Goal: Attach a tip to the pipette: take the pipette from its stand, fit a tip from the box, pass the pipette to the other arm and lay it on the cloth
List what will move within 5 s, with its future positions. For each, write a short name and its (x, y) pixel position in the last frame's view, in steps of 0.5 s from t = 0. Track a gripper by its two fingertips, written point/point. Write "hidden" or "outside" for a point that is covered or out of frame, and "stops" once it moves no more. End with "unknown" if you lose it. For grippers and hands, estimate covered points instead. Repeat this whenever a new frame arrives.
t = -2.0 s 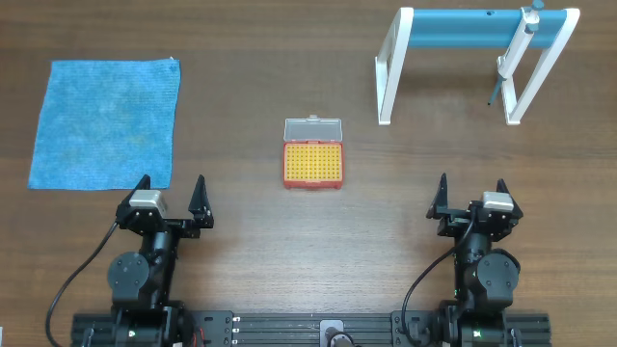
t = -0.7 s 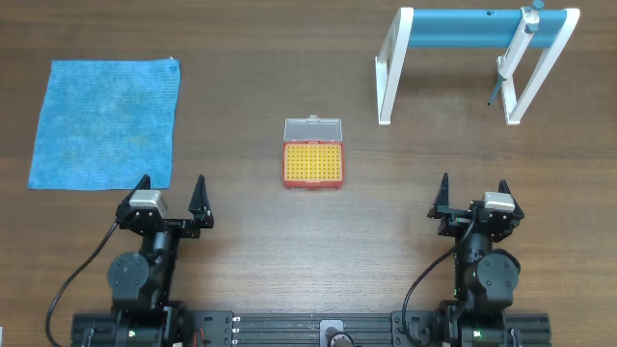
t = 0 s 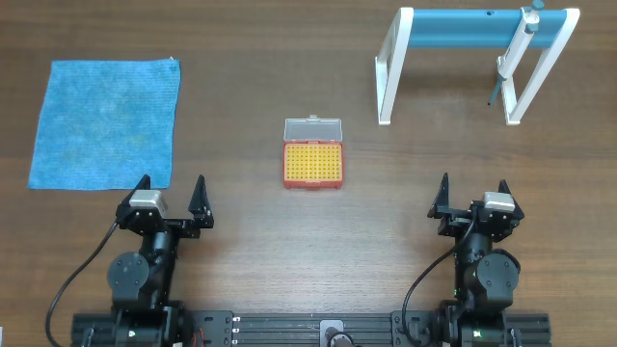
white and blue pipette: (516, 50) (516, 50) (516, 50) (516, 50) (516, 50) (516, 50) (516, 50) (516, 50) (516, 50) (516, 49) (526, 40)
robot's right gripper: (448, 174)/(501, 180) (459, 130)/(516, 133) (496, 97)/(550, 90) (485, 70)/(535, 59) (486, 63)/(534, 59) (491, 56)/(532, 52) (497, 54)/(524, 52) (503, 53)/(519, 52) (509, 53)/(513, 52) (509, 53)/(513, 52) (519, 43)/(524, 42)

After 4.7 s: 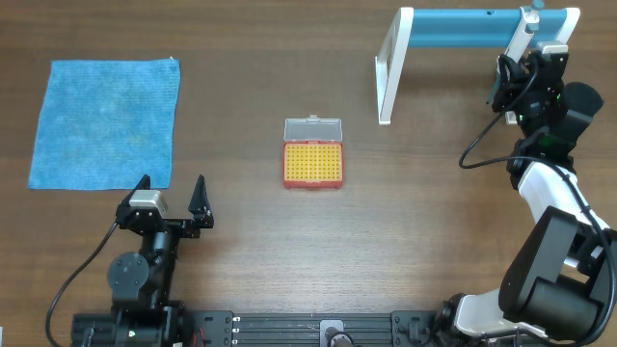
white and blue pipette: (516, 49) (532, 35) (536, 23) (383, 86) (339, 107) (315, 113) (311, 117) (310, 120) stops
robot's right gripper: (509, 53)/(513, 52) (527, 35)/(532, 34) (514, 23)/(520, 20) (366, 94)/(370, 89) (320, 118)/(323, 114) (308, 123)/(311, 120) (304, 128)/(307, 125) stops

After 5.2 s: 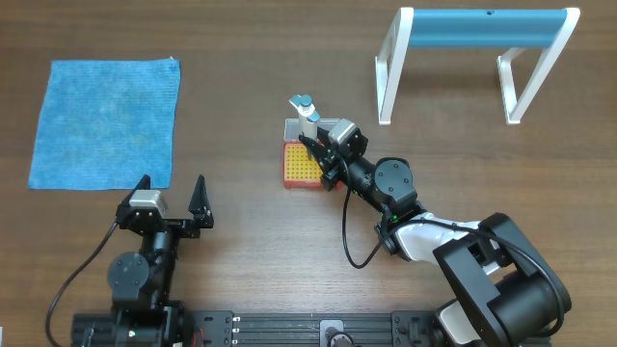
white and blue pipette: (308, 122) (308, 121) (308, 121) (308, 120) (308, 119) (308, 109) (306, 95) (311, 78) (306, 91) (297, 121) (292, 133)
yellow pipette tip: (311, 161) (311, 161) (311, 161) (311, 161) (311, 159) (309, 148) (306, 136) (305, 141) (297, 166) (297, 206) (301, 221)
robot's left gripper: (152, 173)/(201, 176) (152, 173)/(201, 176) (152, 173)/(201, 176) (152, 173)/(201, 176) (152, 173)/(201, 176) (152, 173)/(201, 176) (152, 173)/(201, 176) (152, 173)/(201, 176) (160, 172)/(208, 177) (203, 173)/(220, 201) (232, 161)/(236, 195)
robot's right gripper: (304, 132)/(307, 129) (306, 132)/(309, 129) (306, 132)/(309, 129) (305, 131)/(308, 128) (305, 131)/(308, 128) (306, 127)/(309, 124) (301, 102)/(304, 99) (302, 91)/(305, 87) (297, 104)/(299, 99) (291, 148)/(291, 144) (288, 164)/(288, 160)

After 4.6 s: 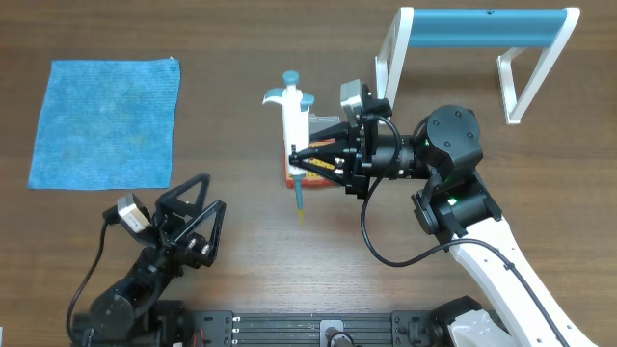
white and blue pipette: (295, 130) (292, 134) (282, 140) (251, 151) (249, 156) (223, 154) (190, 147) (143, 129) (114, 127) (122, 145) (127, 164)
yellow pipette tip: (301, 217) (301, 222) (295, 229) (273, 242) (271, 250) (252, 250) (229, 242) (210, 215) (197, 205) (194, 225) (174, 251)
robot's left gripper: (210, 178)/(223, 207) (237, 149)/(239, 184) (254, 134)/(252, 162) (275, 144)/(271, 169) (273, 147)/(272, 155) (264, 146)/(263, 153) (203, 121)/(204, 127) (158, 101)/(160, 107) (117, 97)/(119, 99) (130, 122)/(134, 123) (128, 136)/(137, 134)
robot's right gripper: (290, 156)/(291, 152) (287, 162)/(287, 158) (277, 168)/(277, 164) (251, 176)/(251, 173) (249, 181)/(249, 178) (287, 173)/(282, 134) (464, 151)/(506, 97) (538, 159)/(594, 174) (476, 173)/(539, 170) (454, 200)/(518, 193) (452, 244)/(521, 233)

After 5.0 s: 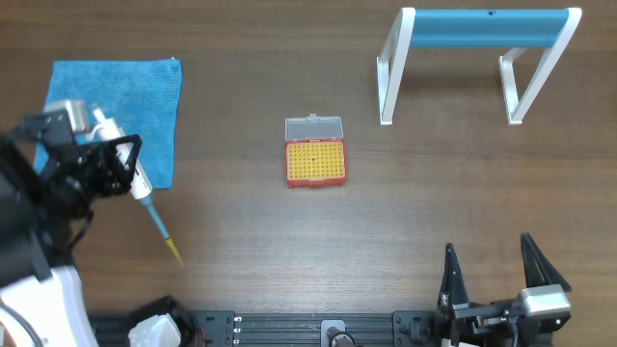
white and blue pipette: (127, 164) (124, 132) (116, 109) (108, 100) (106, 92) (125, 92) (134, 98) (141, 102) (142, 102) (144, 103) (150, 103)
yellow pipette tip: (174, 251) (137, 228) (117, 199) (113, 185) (114, 173) (133, 167) (140, 168) (145, 169) (145, 169) (146, 169) (151, 168)
robot's left gripper: (128, 136)/(137, 134) (129, 114)/(139, 112) (121, 97)/(130, 96) (109, 91)/(118, 90) (105, 75)/(114, 74) (128, 73)/(137, 72) (134, 79)/(142, 77) (142, 85)/(149, 84) (127, 87)/(167, 82) (117, 80)/(160, 75) (49, 3)/(126, 7)
robot's right gripper: (452, 244)/(521, 233) (449, 195)/(509, 188) (443, 180)/(496, 176) (436, 185)/(484, 181) stops

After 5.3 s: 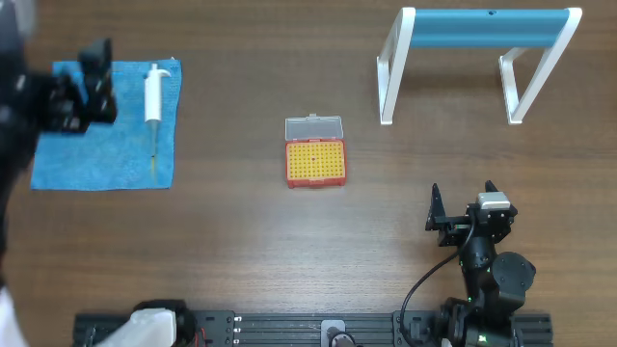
robot's left gripper: (4, 32)/(103, 43) (52, 150)/(136, 156) (103, 176)/(169, 182) (132, 160)/(191, 168) (148, 167)/(200, 173) (152, 172)/(203, 177) stops
robot's right gripper: (436, 185)/(484, 181) (436, 184)/(484, 181) (436, 184)/(485, 181) (436, 184)/(485, 181) (436, 184)/(484, 181) (436, 184)/(485, 181) (436, 184)/(485, 181) (423, 183)/(472, 178) stops

